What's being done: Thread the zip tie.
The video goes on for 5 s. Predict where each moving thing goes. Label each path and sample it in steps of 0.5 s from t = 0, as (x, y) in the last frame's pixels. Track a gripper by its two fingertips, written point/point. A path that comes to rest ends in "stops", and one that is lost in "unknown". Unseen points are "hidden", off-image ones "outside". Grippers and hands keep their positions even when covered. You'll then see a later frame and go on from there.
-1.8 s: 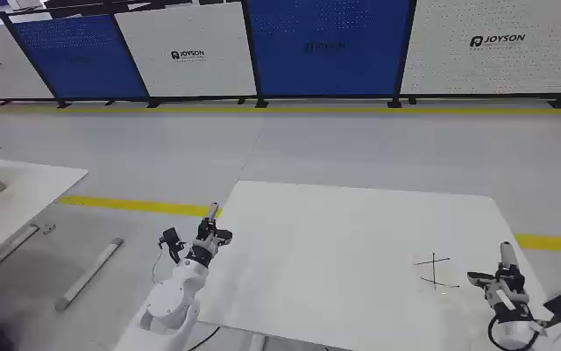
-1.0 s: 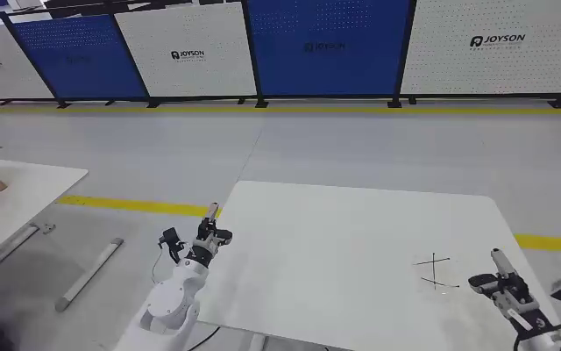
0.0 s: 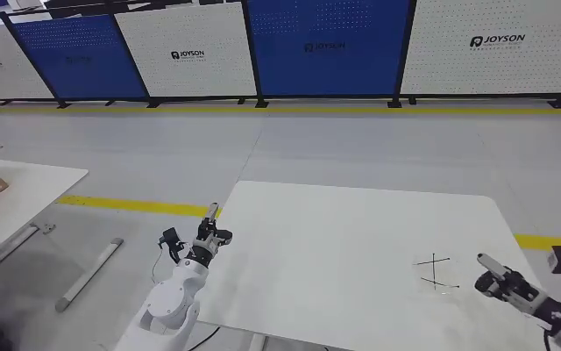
robot's right gripper: (480, 256)/(479, 278) (473, 254)/(476, 278) (469, 262)/(482, 282) (446, 264)/(477, 287) (446, 264)/(477, 287) (438, 274)/(482, 293) (441, 275)/(485, 294) (437, 276)/(482, 296) (442, 273)/(487, 300) (446, 271)/(489, 299) (456, 283)/(468, 291)

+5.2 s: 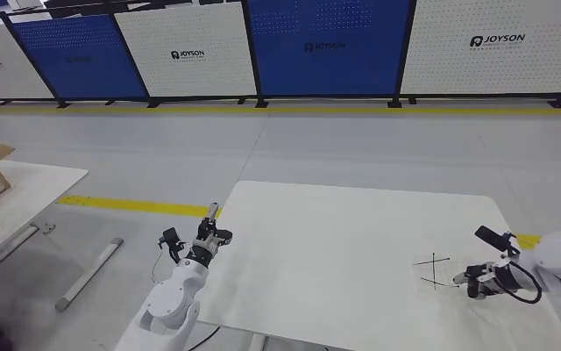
black zip tie: (440, 283) (440, 283) (440, 283) (441, 281) (442, 279) (443, 277) (433, 272) (422, 266) (405, 268) (388, 270) (374, 268)
robot's right gripper: (453, 280)/(467, 290) (449, 281)/(462, 288) (451, 282)/(461, 288) (456, 285)/(456, 285) (463, 282)/(463, 282) (461, 280)/(461, 280) (456, 264)/(457, 264) (442, 267)/(442, 267) (424, 268)/(424, 268) (392, 285)/(392, 285) (394, 259)/(394, 259)

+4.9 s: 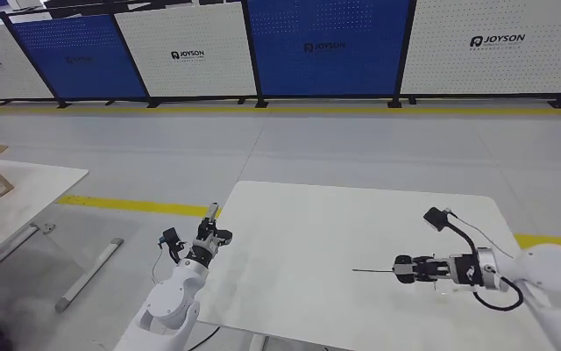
black zip tie: (374, 271) (372, 257) (371, 247) (370, 242) (367, 248) (362, 259) (355, 261) (357, 249) (355, 238) (357, 233) (349, 234)
robot's right gripper: (392, 270)/(392, 270) (388, 252)/(388, 252) (387, 252)/(387, 252) (386, 240)/(386, 240) (384, 249)/(384, 248) (379, 254)/(379, 254) (369, 257)/(369, 257) (370, 253)/(370, 252) (369, 234)/(369, 233) (370, 230)/(370, 230) (360, 231)/(360, 230)

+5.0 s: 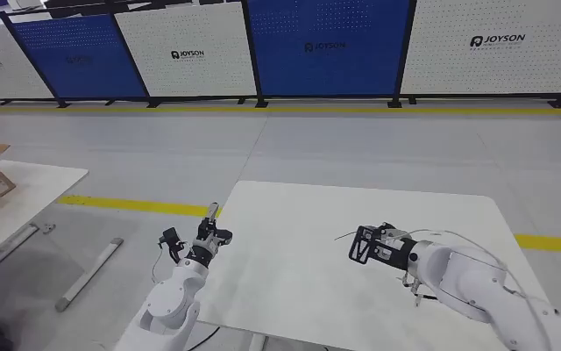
black zip tie: (349, 234) (345, 235) (342, 237) (338, 238) (331, 240) (328, 241) (326, 242) (323, 245) stops
robot's left gripper: (226, 230)/(215, 201) (251, 236)/(242, 202) (264, 245)/(261, 207) (278, 270)/(270, 226) (284, 269)/(271, 223) (291, 262)/(278, 216) (306, 272)/(293, 223) (311, 271)/(297, 222) (317, 272)/(304, 223) (322, 270)/(307, 221) (325, 261)/(312, 221)
robot's right gripper: (360, 231)/(360, 230) (360, 231)/(360, 230) (360, 231)/(360, 230) (348, 235)/(348, 234) (343, 238)/(343, 237) (336, 237)/(336, 237) (336, 237)/(336, 237) (330, 245)/(330, 245) stops

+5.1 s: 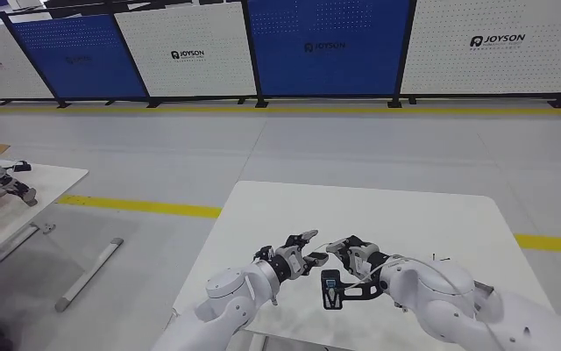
black zip tie: (322, 246) (321, 246) (321, 247) (315, 237) (312, 241) (309, 246) (309, 247) (309, 247) (312, 248) (314, 248) (317, 248)
robot's left gripper: (325, 255)/(314, 225) (325, 247)/(321, 236) (325, 244)/(325, 243) (314, 233)/(314, 232) (312, 236)/(312, 236) (309, 239)/(309, 239) (310, 243)/(310, 243) (310, 243)/(310, 243) (310, 243)/(310, 243) (312, 245)/(312, 245) (317, 244)/(317, 243)
robot's right gripper: (330, 243)/(330, 242) (330, 243)/(330, 242) (329, 244)/(329, 244) (342, 263)/(345, 223) (358, 273)/(374, 216) (346, 280)/(368, 229) (338, 279)/(361, 238) (342, 260)/(361, 243) (358, 262)/(360, 270) (359, 255)/(361, 264) (356, 260)/(357, 272)

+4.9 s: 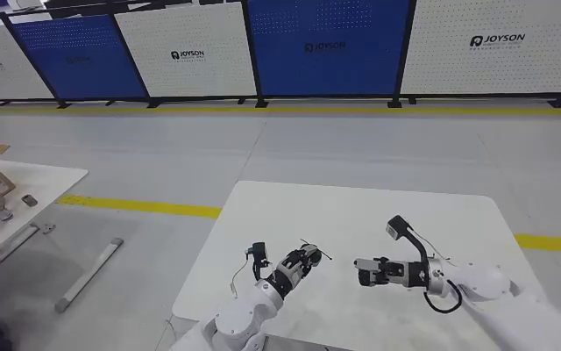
black zip tie: (316, 248) (318, 246) (317, 244) (322, 246) (322, 246) (323, 247) (324, 253) (325, 259) stops
robot's left gripper: (317, 244)/(317, 243) (318, 241)/(318, 241) (317, 240)/(317, 239) (323, 241)/(323, 241) (323, 242)/(323, 241) (322, 247)/(323, 236) (319, 260)/(319, 231) (322, 262)/(323, 234) (326, 264)/(325, 237) (324, 256)/(325, 237) (323, 246)/(323, 246)
robot's right gripper: (356, 262)/(357, 274) (346, 260)/(352, 271) (341, 253)/(348, 267) (339, 249)/(343, 265) (333, 257)/(333, 258) (333, 259)/(333, 259) (336, 264)/(336, 264) (338, 268)/(338, 268) stops

